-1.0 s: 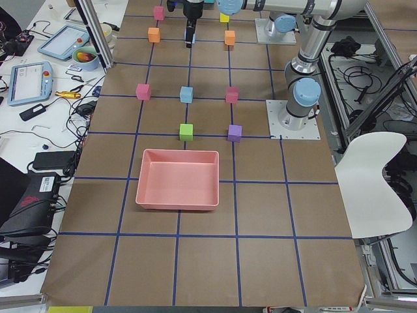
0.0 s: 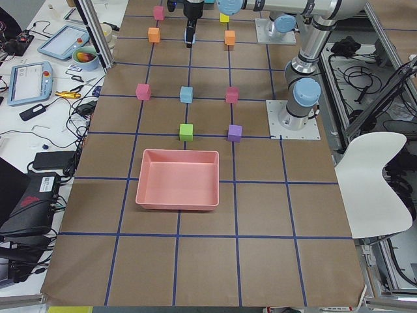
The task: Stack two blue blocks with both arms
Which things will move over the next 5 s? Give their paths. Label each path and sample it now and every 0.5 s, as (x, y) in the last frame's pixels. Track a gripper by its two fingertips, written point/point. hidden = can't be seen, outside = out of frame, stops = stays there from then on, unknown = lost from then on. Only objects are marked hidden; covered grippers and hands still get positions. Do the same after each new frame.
light blue block: (186, 95) (186, 95) (186, 95) (186, 95) (186, 95) (186, 96) (185, 94) (183, 92) (181, 91) (180, 88) (180, 85)
left gripper: (189, 48)/(190, 41) (190, 59)/(190, 52) (189, 78)/(189, 71) (188, 92)/(188, 85) (186, 99)/(187, 91) (185, 100)/(186, 93) (184, 99)/(184, 92) (182, 97)/(183, 90) (180, 95)/(181, 89) (179, 93)/(180, 86) (179, 91)/(179, 84)
right gripper: outside outside outside (186, 19)/(186, 15) (184, 32)/(184, 26) (188, 38)/(188, 32) (192, 43)/(192, 38) (196, 48)/(196, 43) (199, 53)/(199, 48) (201, 59)/(201, 53) (203, 65)/(203, 59)

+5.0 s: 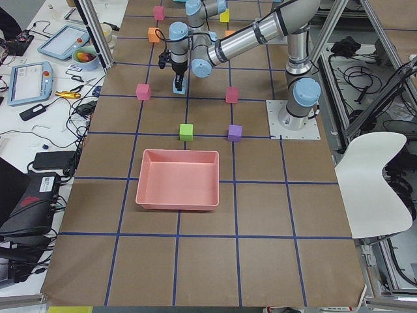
light blue block: (180, 85) (179, 83) (179, 82) (185, 71) (191, 60) (196, 53) (200, 53) (203, 53) stops
left gripper: (179, 91)/(179, 84) (178, 89)/(179, 82) (178, 87)/(179, 80) (184, 76)/(185, 69) (191, 64)/(191, 58) (196, 58)/(196, 52) (200, 58)/(200, 52) (203, 57)/(203, 51) (201, 55)/(201, 49) (199, 53)/(199, 47) (197, 50)/(197, 44)
right gripper: (203, 65)/(203, 59) (199, 54)/(199, 48) (194, 38)/(194, 33) outside outside outside outside outside outside outside outside

